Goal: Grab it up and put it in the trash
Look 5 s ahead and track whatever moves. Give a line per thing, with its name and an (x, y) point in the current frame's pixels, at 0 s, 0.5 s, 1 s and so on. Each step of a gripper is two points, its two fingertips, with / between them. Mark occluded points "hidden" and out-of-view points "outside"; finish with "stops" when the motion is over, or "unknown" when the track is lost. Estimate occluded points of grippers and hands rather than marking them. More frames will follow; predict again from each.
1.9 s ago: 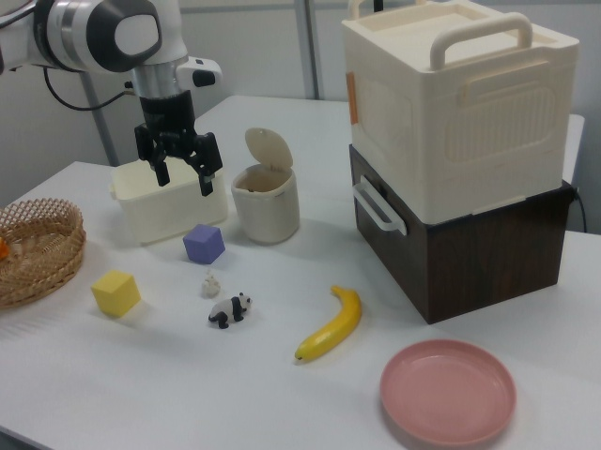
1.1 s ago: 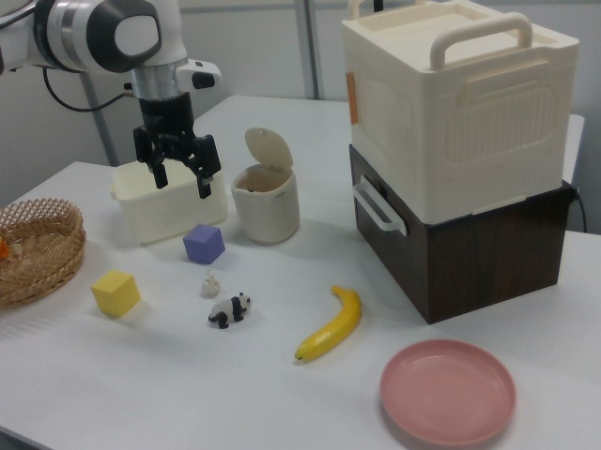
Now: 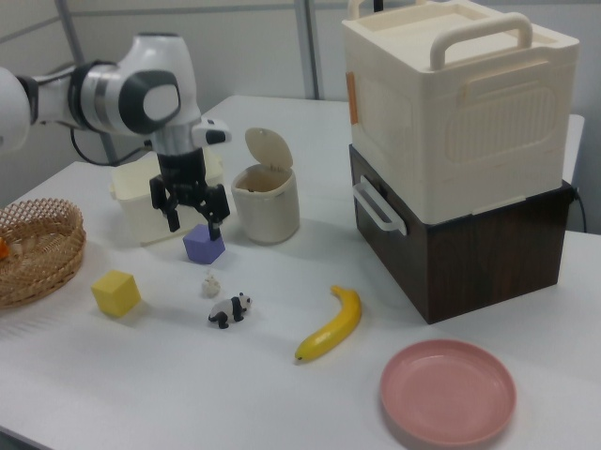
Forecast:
small white crumpled paper: (210, 284) (210, 284) (210, 284) (210, 284) (210, 284) (210, 284) (210, 285) (209, 285) (208, 282) (208, 240) (215, 208)
gripper: (215, 239)/(178, 231) (215, 268)/(184, 263) (214, 284)/(194, 282) (212, 286)/(197, 284) (212, 275)/(199, 274) (214, 267)/(200, 266) (216, 279)/(199, 278) (216, 294)/(200, 293) (212, 292)/(205, 292) (215, 258)/(209, 258) (212, 202)/(206, 202)

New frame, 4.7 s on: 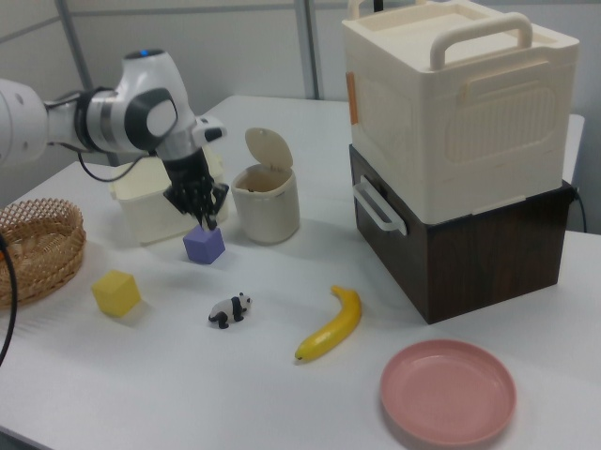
small white crumpled paper: (208, 220) (221, 198) (234, 176) (247, 155) hidden hidden hidden hidden hidden hidden hidden
gripper: (213, 228)/(207, 228) (218, 176)/(212, 176) (237, 146)/(231, 146) (253, 156)/(246, 155) (262, 153)/(235, 151) (262, 153)/(236, 151) (256, 160)/(226, 154) (218, 178)/(184, 171) (202, 183)/(167, 175) (201, 189)/(166, 181) (210, 197)/(176, 188)

